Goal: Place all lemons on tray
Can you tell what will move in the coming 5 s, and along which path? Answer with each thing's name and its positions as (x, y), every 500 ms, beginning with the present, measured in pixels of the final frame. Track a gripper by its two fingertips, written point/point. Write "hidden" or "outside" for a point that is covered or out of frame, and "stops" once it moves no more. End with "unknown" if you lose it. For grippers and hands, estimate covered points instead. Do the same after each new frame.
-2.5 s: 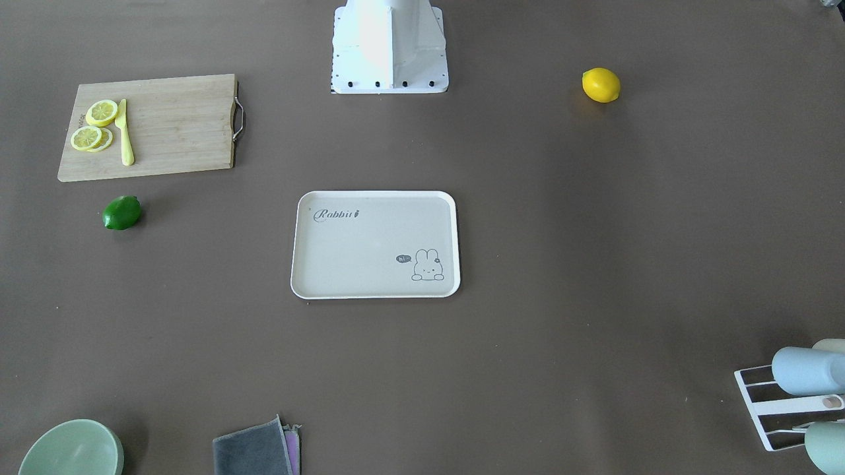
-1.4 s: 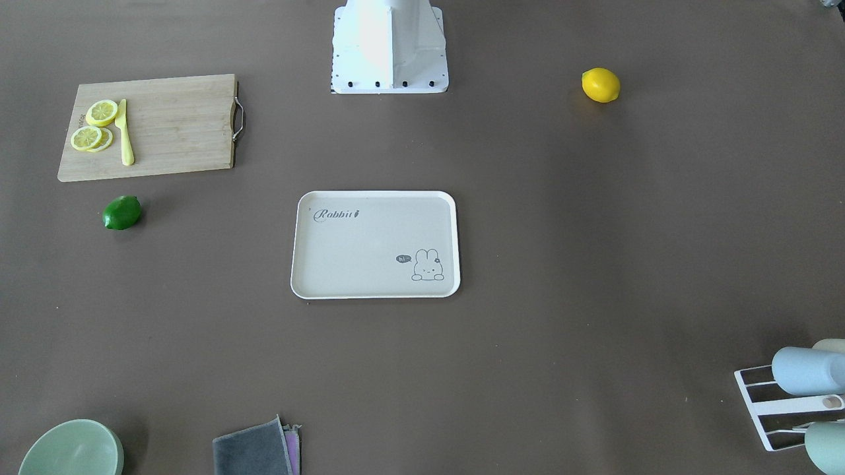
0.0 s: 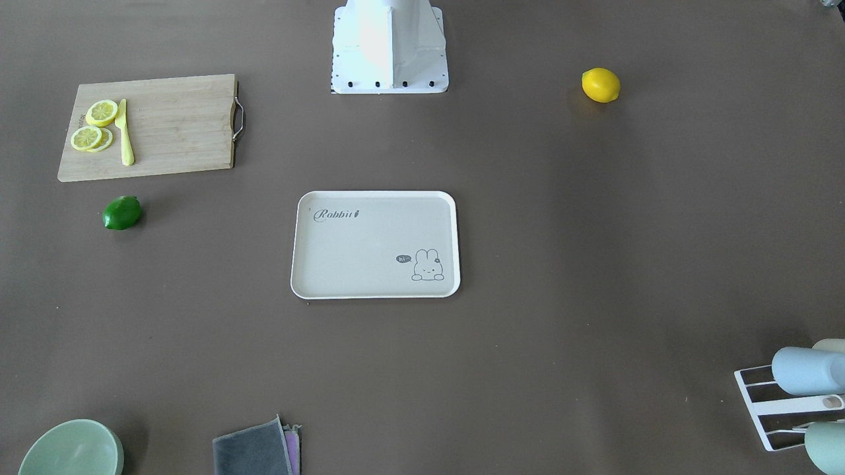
robot's left gripper: outside outside outside (843, 181)/(799, 181) (810, 174)/(769, 177) (778, 152)/(738, 156) (768, 141)/(729, 145) (753, 134)/(713, 137) (742, 130)/(702, 132) (739, 124)/(700, 126) (733, 106)/(697, 114)
robot's right gripper: outside outside outside (21, 229)/outside (96, 240)/(48, 232) (127, 233)/(81, 224) (135, 223)/(89, 215) (140, 220)/(94, 211) (143, 218)/(105, 212) stops

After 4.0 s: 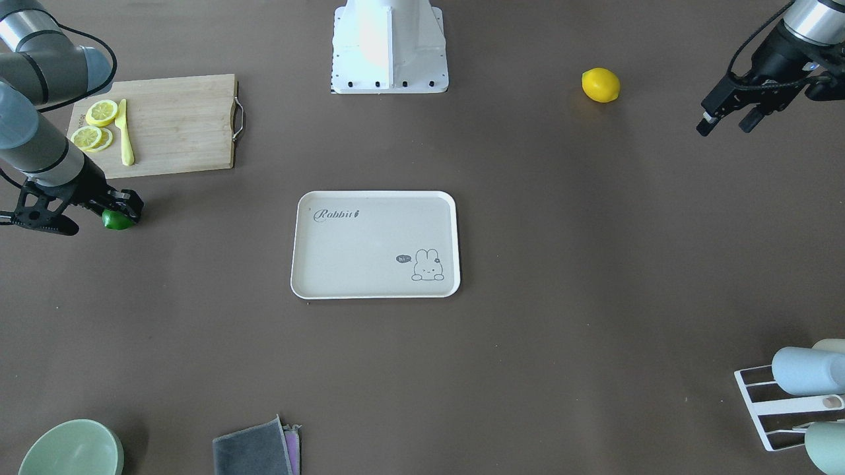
green lime: (121, 212) (126, 211) (131, 211) (138, 209) (150, 208) (164, 207) (180, 207) (203, 210) (222, 211) (235, 211) (248, 212)
robot's left gripper: (742, 130)/(702, 133) (739, 124)/(700, 127) (734, 106)/(698, 114) (720, 96)/(690, 109) (674, 96)/(647, 112) (637, 91)/(611, 107) (624, 80)/(600, 98) (626, 75)/(602, 95) (616, 70)/(593, 90) stops
robot's right gripper: (143, 218)/(103, 211) (143, 217)/(114, 212) (139, 214)/(110, 210) (159, 213)/(130, 212) (176, 210)/(147, 211) (177, 210)/(148, 211) (191, 209)/(161, 210) (224, 211)/(194, 215) (245, 212)/(215, 217) (254, 212)/(224, 216) (265, 213)/(235, 218)

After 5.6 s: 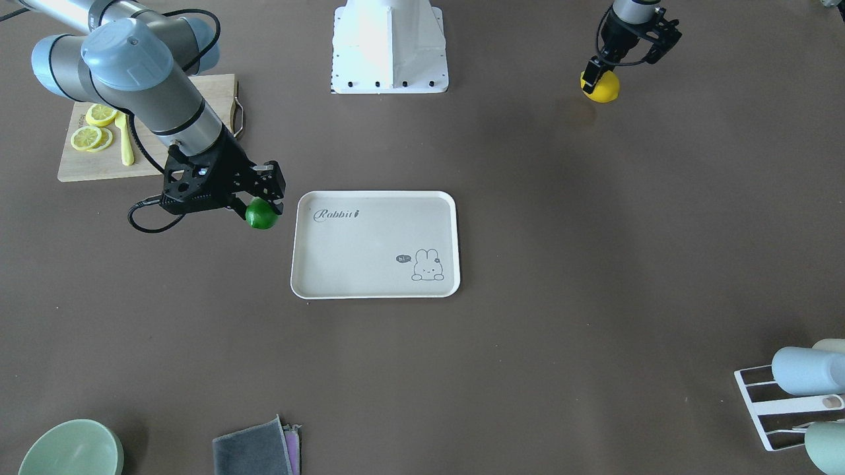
green lime: (263, 212) (266, 211) (278, 218) (295, 229) (312, 240) (320, 246) (326, 251) (332, 254) (338, 257) stops
yellow lemon: (601, 84) (591, 109) (552, 148) (496, 195) (441, 242) (429, 250) (422, 254) (417, 256) stops
robot's left gripper: (603, 78)/(587, 92) (604, 94)/(587, 105) (553, 154)/(532, 161) (485, 198)/(459, 205) (448, 233)/(420, 242) (425, 242)/(395, 250) (429, 235)/(386, 240) (515, 251)/(467, 249) (641, 270)/(587, 259) (760, 268)/(699, 259) (813, 239)/(755, 231)
robot's right gripper: (283, 214)/(253, 219) (289, 213)/(259, 217) (286, 217)/(256, 221) (295, 233)/(265, 236) (329, 244)/(300, 246) (345, 254)/(316, 257) (350, 258)/(304, 261) (281, 275)/(231, 279) (157, 276)/(104, 286) (42, 294)/outside outside

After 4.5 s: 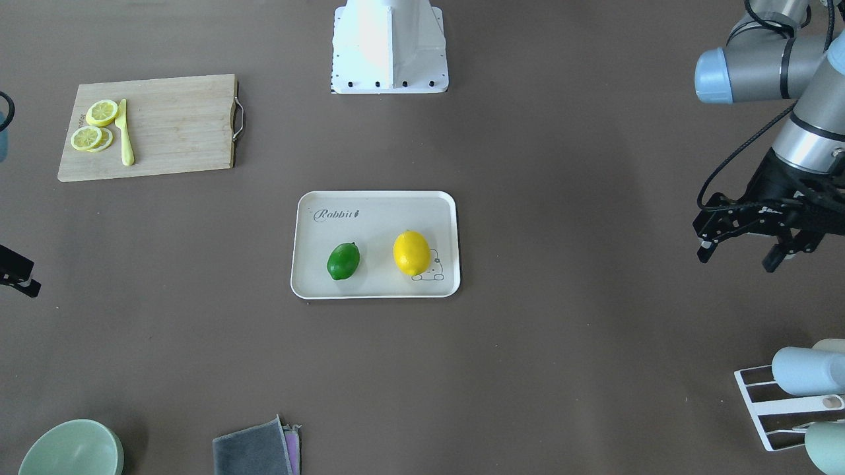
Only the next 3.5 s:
robot's left gripper: (763, 268)/(702, 259) (816, 237)/(757, 229) outside/(844, 183) outside stops
robot's right gripper: (37, 294)/outside outside outside outside outside stops

